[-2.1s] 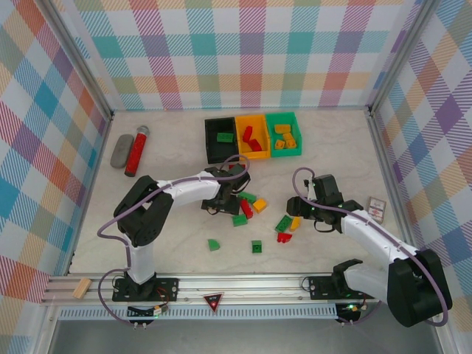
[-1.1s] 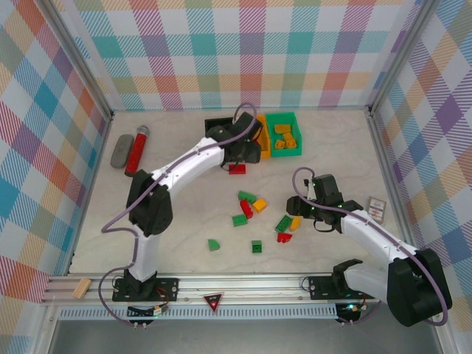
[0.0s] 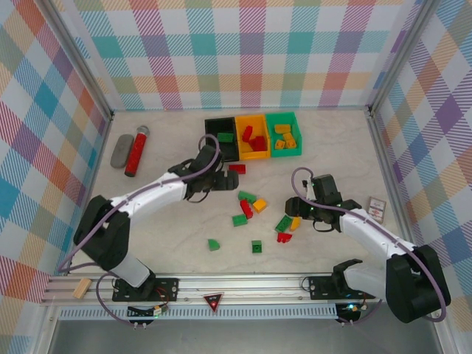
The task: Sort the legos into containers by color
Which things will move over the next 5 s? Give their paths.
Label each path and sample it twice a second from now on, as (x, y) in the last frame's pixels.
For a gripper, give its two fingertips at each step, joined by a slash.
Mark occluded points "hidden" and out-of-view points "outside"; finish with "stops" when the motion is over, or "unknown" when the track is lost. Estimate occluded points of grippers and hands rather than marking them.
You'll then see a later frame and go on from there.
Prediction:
wide green lego brick: (284, 223) (284, 223) (284, 223) hidden hidden hidden hidden (275, 197) (254, 177) (232, 157) (219, 145)
long yellow lego brick: (296, 222) (294, 223) (293, 225) (305, 218) (315, 213) stops
robot's left gripper: (209, 181)/(233, 180) (194, 216)/(217, 213) (196, 226)/(220, 223) (195, 228)/(219, 225) (195, 228)/(219, 226) (194, 228)/(218, 225) (191, 228)/(215, 225) (186, 230)/(210, 226) (187, 231)/(211, 228) (190, 232)/(214, 228) (194, 242)/(217, 241)
robot's right gripper: (287, 208)/(301, 209) (282, 218)/(296, 221) (275, 220)/(290, 222) (275, 220)/(290, 222) (273, 224)/(289, 224) (274, 219)/(289, 218) (277, 205)/(294, 206) (277, 202)/(284, 202) (237, 153)/(243, 153) (220, 133)/(233, 132) (229, 164)/(243, 160)

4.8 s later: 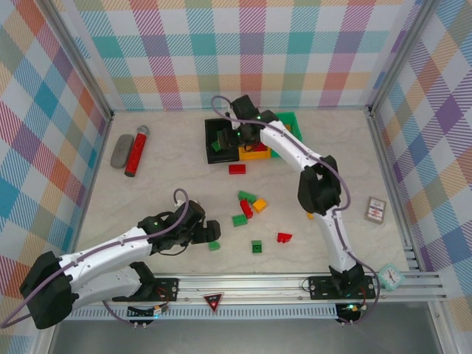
rounded green lego piece: (214, 244) hidden hidden hidden hidden hidden hidden hidden (224, 151) stops
robot's left gripper: (191, 234)/(215, 231) (194, 246)/(218, 248) (205, 248)/(226, 252) (209, 244)/(226, 248) (216, 241)/(223, 243) (225, 229)/(232, 231) (225, 163)/(233, 164) (210, 136)/(230, 136) (203, 169)/(224, 168) (185, 206)/(205, 203) (180, 216)/(199, 211)
robot's right gripper: (222, 144)/(235, 142) (258, 186)/(272, 183) (294, 198)/(314, 198) (292, 208)/(311, 209) (291, 207)/(309, 208) (291, 207)/(309, 208) (290, 207)/(309, 207) (290, 206)/(309, 206) (290, 206)/(309, 207) (289, 207)/(308, 207) (277, 211)/(293, 212)

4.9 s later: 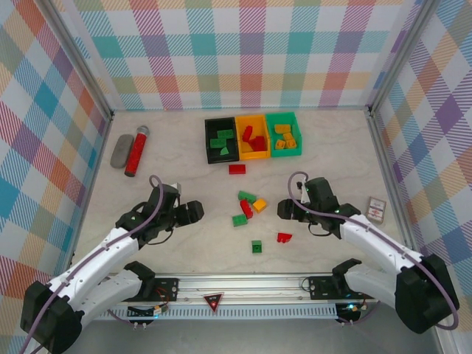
square green lego brick: (257, 246) hidden hidden hidden hidden (235, 232) hidden hidden hidden hidden (215, 151)
robot's left gripper: (180, 215)/(199, 210) (183, 219)/(201, 213) (186, 220)/(205, 215) (187, 221)/(205, 216) (191, 222)/(209, 217) (191, 223)/(209, 218) (190, 227)/(209, 223) (192, 225)/(210, 221) (192, 226)/(210, 221) (192, 225)/(211, 220) (189, 228)/(208, 223)
robot's right gripper: (280, 209)/(296, 211) (259, 233)/(275, 230) (250, 248)/(266, 241) (251, 245)/(260, 242) (239, 201)/(249, 199) (222, 189)/(232, 186) (233, 232)/(246, 226) (226, 237)/(237, 232) (226, 226)/(234, 223) (223, 147)/(231, 146) (216, 142)/(228, 140)

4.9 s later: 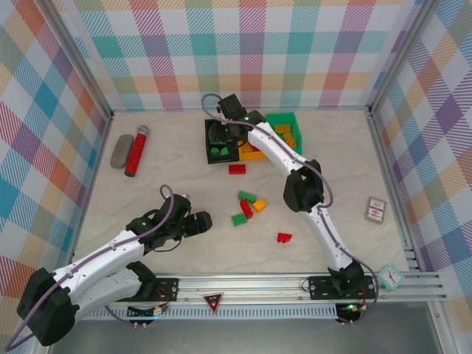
notched red lego piece: (284, 237) (284, 237) (284, 237) (284, 237) (284, 237) (284, 237) (282, 238) (281, 239) (269, 203) (257, 166) (247, 138)
robot's left gripper: (190, 227)/(208, 221) (192, 231)/(211, 226) (212, 226)/(231, 223) (230, 224)/(250, 224) (226, 222)/(246, 223) (228, 220)/(248, 220) (224, 220)/(243, 220) (222, 220)/(242, 220) (216, 221)/(236, 221) (212, 225)/(232, 224) (212, 228)/(232, 227)
robot's right gripper: (213, 137)/(225, 135) (237, 160)/(250, 158) (283, 198)/(298, 197) (295, 208)/(309, 209) (284, 215)/(298, 217) (278, 237)/(295, 239) (270, 237)/(287, 236) (275, 237)/(287, 237) (264, 193)/(275, 194) (245, 139)/(256, 140) (241, 128)/(257, 128)

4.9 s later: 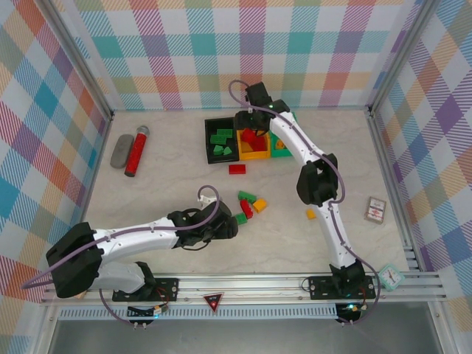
robot's left gripper: (212, 227)/(232, 226) (218, 228)/(238, 228) (231, 224)/(251, 225) (229, 225)/(249, 226) (228, 224)/(244, 225) (228, 223)/(247, 224) (227, 222)/(244, 222) (227, 216)/(244, 215) (227, 215)/(244, 214) (229, 216)/(242, 215) (230, 210)/(244, 209)
robot's right gripper: (240, 124)/(256, 124) (255, 150)/(272, 149) (277, 195)/(295, 194) (286, 199)/(304, 198) (292, 204)/(310, 205) stops

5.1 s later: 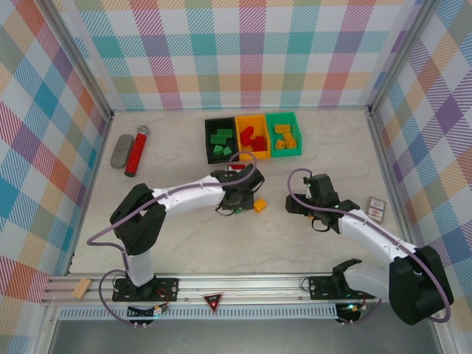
long yellow lego brick: (316, 212) (316, 212) (316, 212) (316, 212) (316, 212) (316, 212) (313, 212) (300, 213) (299, 214) (301, 213) hidden
short green lego brick: (240, 208) (229, 154) (224, 142) (224, 148) stops
robot's left gripper: (231, 202)/(245, 202) (216, 135)/(230, 131) (213, 126)/(230, 120) (205, 164)/(223, 158) (191, 198)/(209, 193) (194, 203)/(212, 197) (194, 202)/(211, 197) (193, 204)/(211, 198) stops
robot's right gripper: (290, 202)/(308, 203) (290, 202)/(308, 204) (290, 201)/(308, 203) (292, 202)/(311, 204) (304, 205)/(329, 215) (303, 201)/(328, 211) (301, 205)/(323, 215) (298, 205)/(312, 212) (287, 212)/(307, 219) (295, 217)/(302, 219) (291, 195)/(298, 196)

